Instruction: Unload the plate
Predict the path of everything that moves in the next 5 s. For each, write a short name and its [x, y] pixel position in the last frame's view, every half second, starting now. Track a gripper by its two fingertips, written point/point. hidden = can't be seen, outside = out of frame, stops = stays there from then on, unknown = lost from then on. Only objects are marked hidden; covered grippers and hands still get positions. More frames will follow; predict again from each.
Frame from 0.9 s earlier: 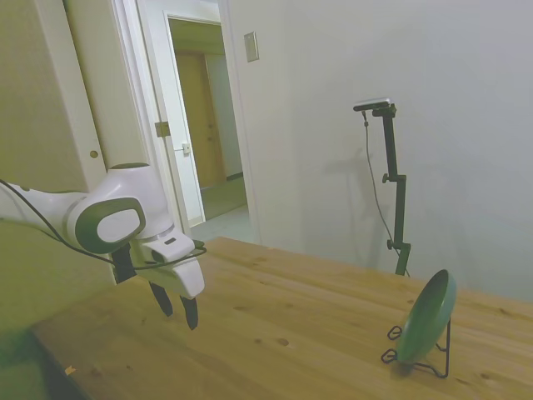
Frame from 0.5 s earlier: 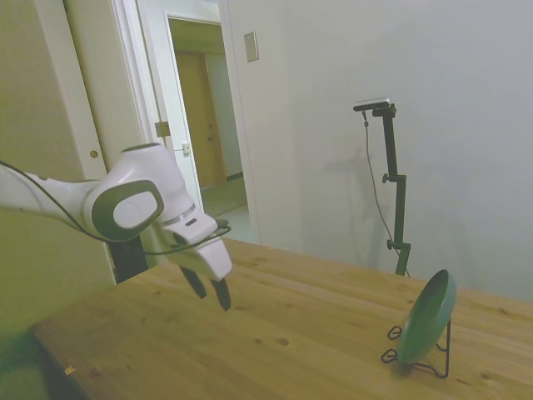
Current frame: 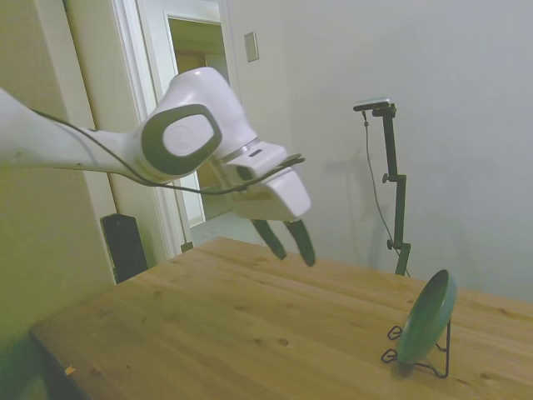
green plate: [427, 317] [427, 317] [427, 317] [427, 317] [427, 317] [427, 317] [427, 317] [429, 316] [426, 312] [372, 264] [293, 259]
gripper: [304, 262]/[278, 256] [373, 260]/[340, 256] [438, 264]/[396, 260] [471, 286]/[424, 281] [465, 301]/[418, 292] [483, 308]/[434, 299] [472, 308]/[442, 302] [463, 307]/[449, 305] [452, 298]/[452, 298] [395, 237]/[395, 237] [313, 254]/[312, 253]

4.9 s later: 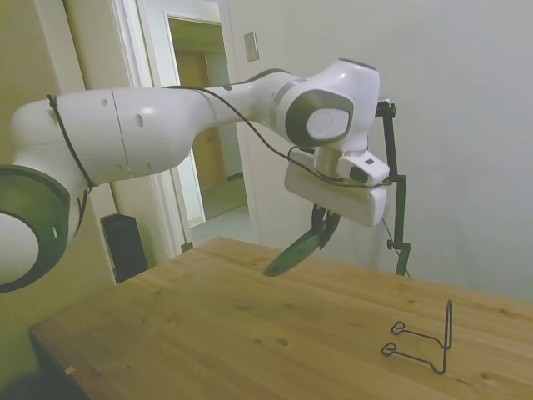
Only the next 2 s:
green plate: [294, 252] [288, 284] [284, 311] [282, 318] [283, 318]
gripper: [320, 246]/[320, 245] [303, 298]/[302, 298] [308, 321]/[308, 321] [312, 329]/[312, 329] [317, 323]/[312, 319]

